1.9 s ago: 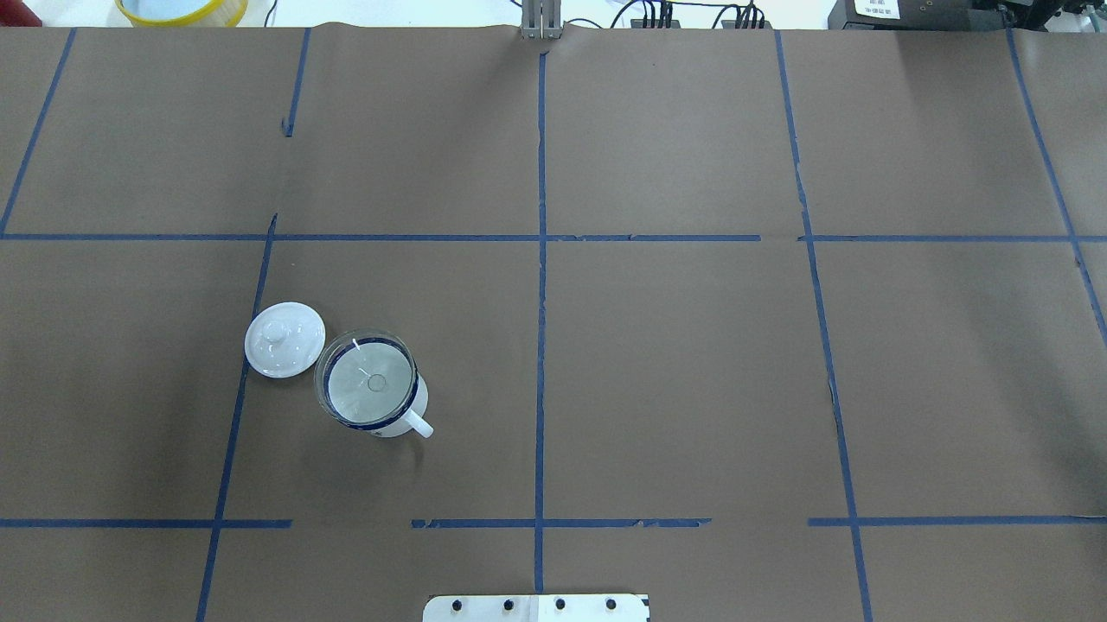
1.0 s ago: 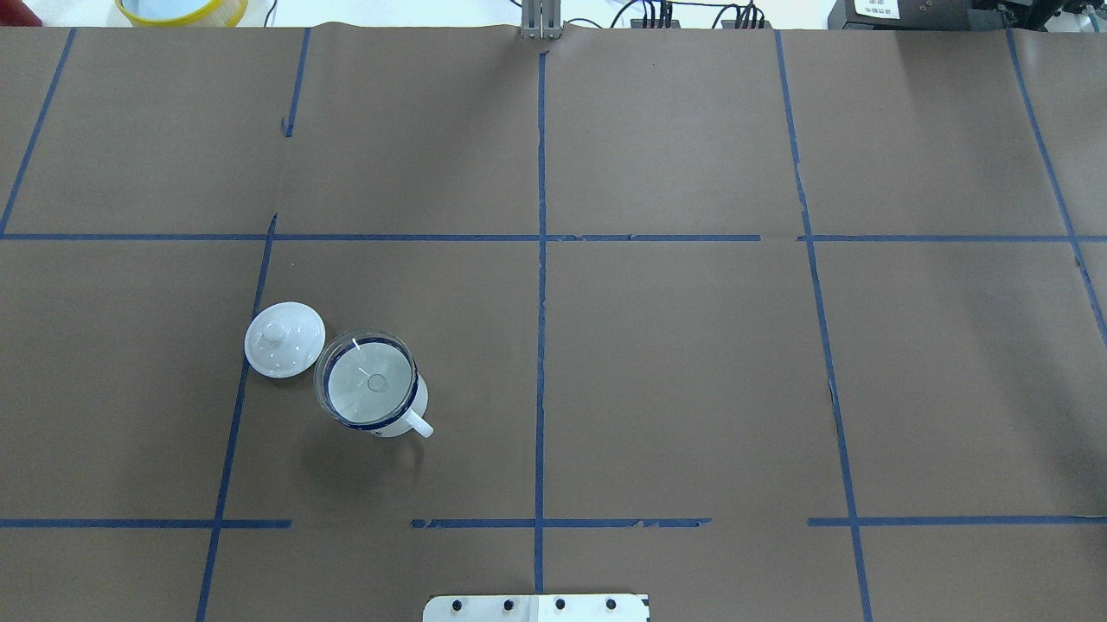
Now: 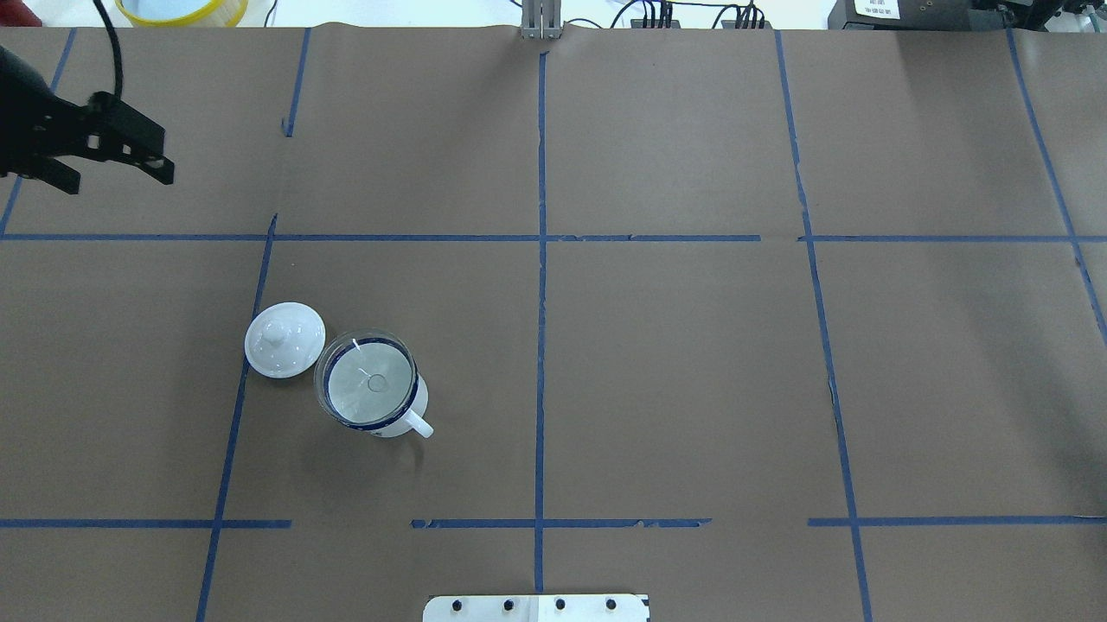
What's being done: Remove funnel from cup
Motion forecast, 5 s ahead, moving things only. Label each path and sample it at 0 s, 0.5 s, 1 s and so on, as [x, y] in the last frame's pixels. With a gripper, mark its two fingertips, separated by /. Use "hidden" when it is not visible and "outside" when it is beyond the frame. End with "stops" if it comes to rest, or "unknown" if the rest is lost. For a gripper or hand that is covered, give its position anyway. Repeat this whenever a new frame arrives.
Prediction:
clear glass funnel: [368, 380] [368, 380] [368, 380] [368, 380] [368, 380] [365, 372] [354, 350] [297, 263] [249, 171] [276, 93] [297, 89]
robot's left gripper: [81, 185]/[169, 178] [261, 302]/[345, 289] [324, 346]/[404, 337] [360, 378]/[436, 370] [375, 379]/[444, 371] [402, 374]/[421, 372] [403, 343]/[407, 343] [340, 243]/[343, 242] [302, 134]/[306, 132] [303, 36]/[305, 33] [309, 39]/[309, 36]

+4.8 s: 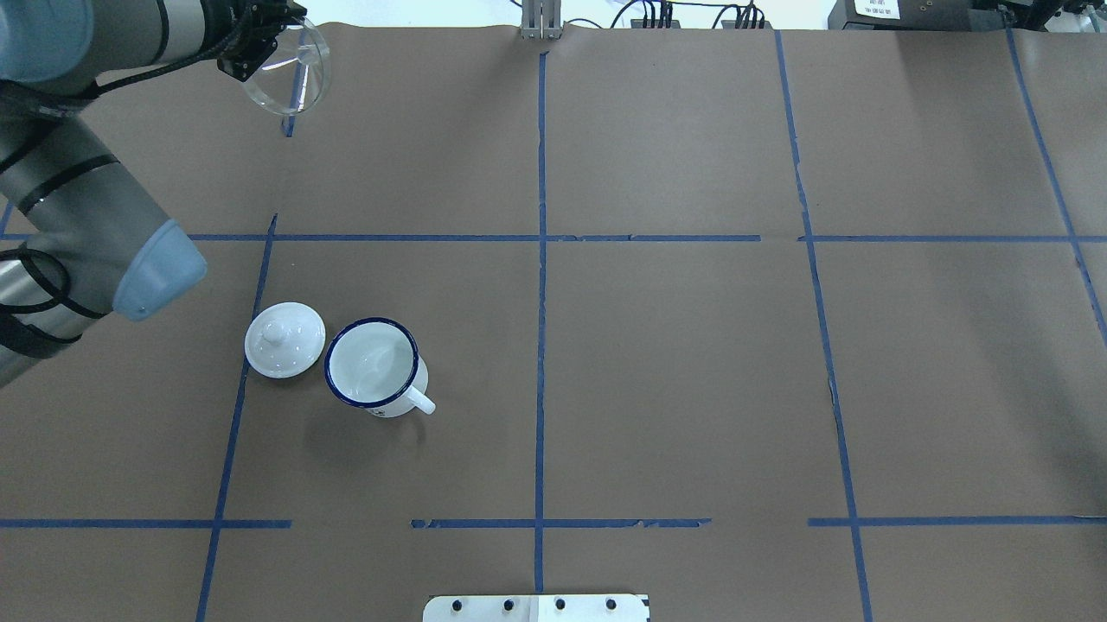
clear glass funnel: [285, 71] [317, 120] [330, 148] [332, 159] [327, 164] [327, 174] stops
robot's left gripper: [299, 19]/[300, 15] [321, 78]/[321, 75] [327, 106]/[328, 103] [332, 120]/[332, 117] [325, 126]/[325, 123] [322, 145]/[324, 115] [318, 164]/[329, 110] [291, 179]/[310, 128] [241, 244]/[273, 197] [218, 302]/[270, 268] [222, 299]/[286, 281]

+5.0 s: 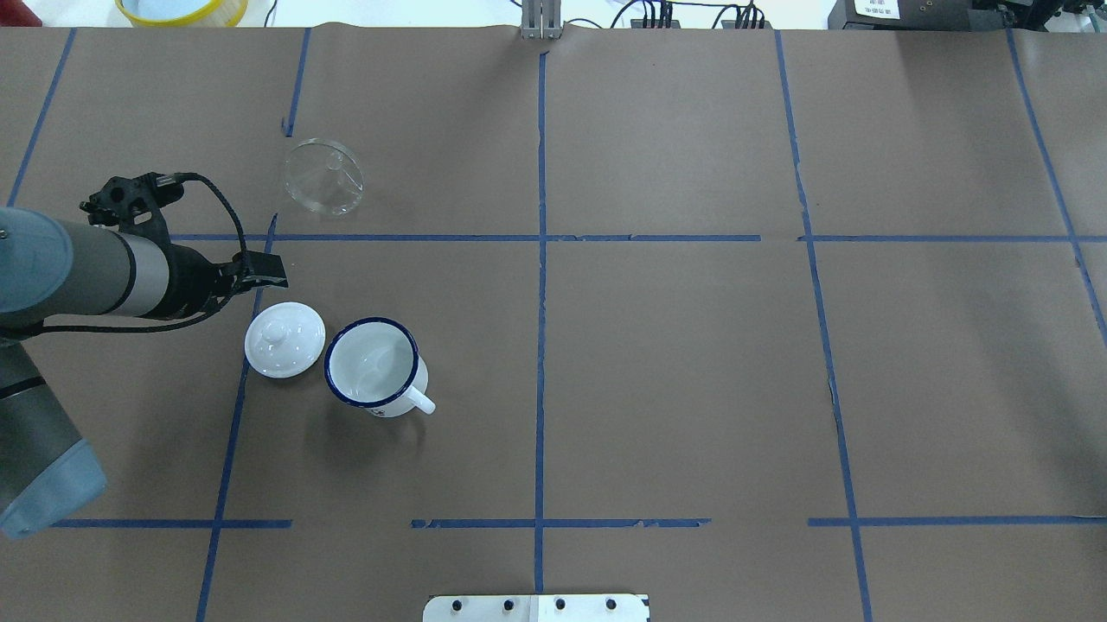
white round lid: [284, 340] [284, 340] [284, 340] [284, 340] [284, 340] [284, 340] [284, 339] [284, 336] [263, 321] [246, 312] [277, 322]
robot's left gripper: [220, 301]/[283, 281] [227, 296]/[293, 288] [226, 300]/[292, 293] [230, 309]/[295, 303] [239, 322]/[302, 316] [249, 329]/[303, 325] [264, 334]/[295, 331] [266, 331]/[291, 329] [251, 324]/[278, 322] [210, 303]/[241, 300] [267, 326]/[299, 319]

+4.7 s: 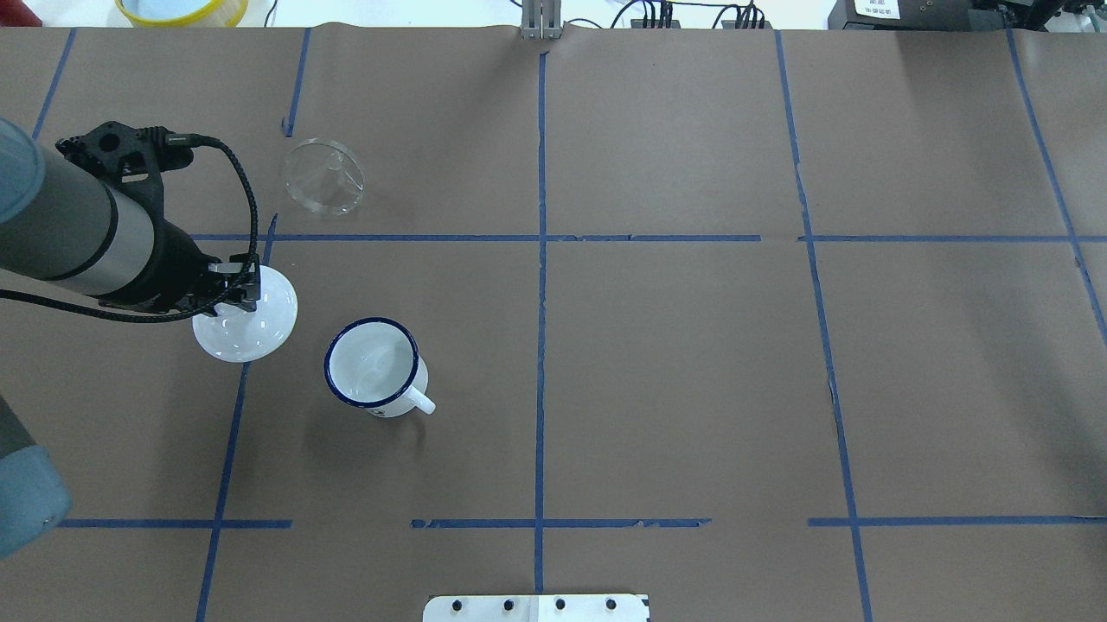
white round lid: [244, 313] [294, 327] [344, 341] [354, 342] [359, 346] [363, 349] [363, 349] [366, 353] stops
robot's left gripper: [218, 306]/[250, 302] [293, 333]/[325, 325] [324, 335]/[354, 328] [334, 332]/[363, 325] [339, 336]/[368, 330] [344, 338]/[372, 332] [342, 338]/[371, 332] [334, 342]/[379, 332] [318, 344]/[394, 327] [341, 333]/[416, 318] [359, 307]/[430, 292]

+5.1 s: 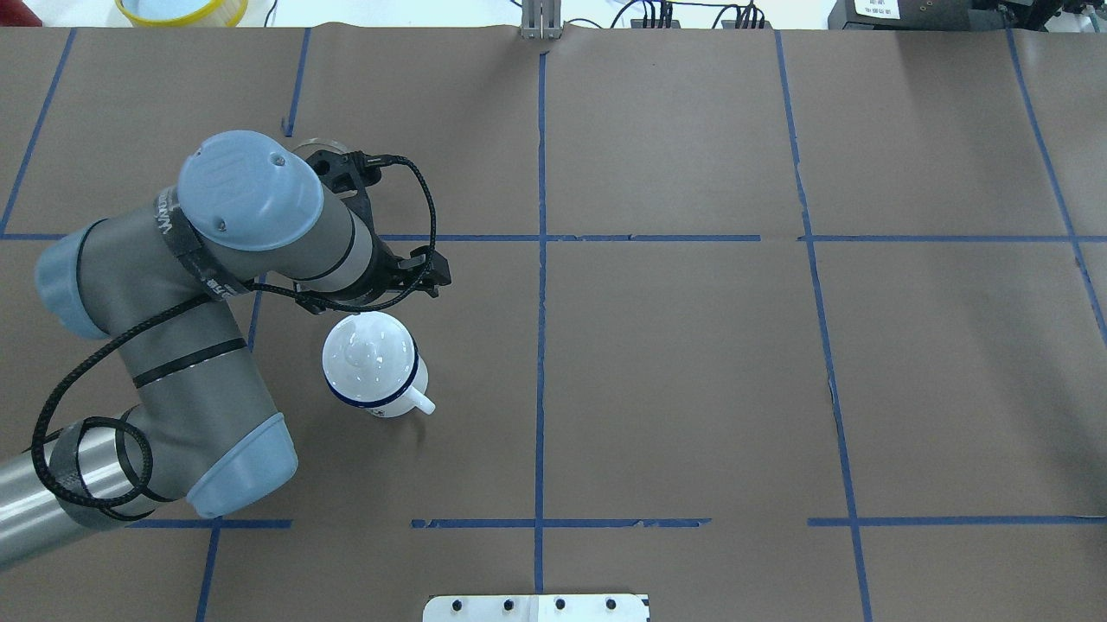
robot's left gripper: [360, 305]/[431, 290] [361, 309]/[430, 295] [361, 312]/[430, 298] [364, 312]/[433, 298] [340, 262]/[412, 250] [227, 165]/[301, 163] [59, 124]/[132, 133] outside outside outside outside

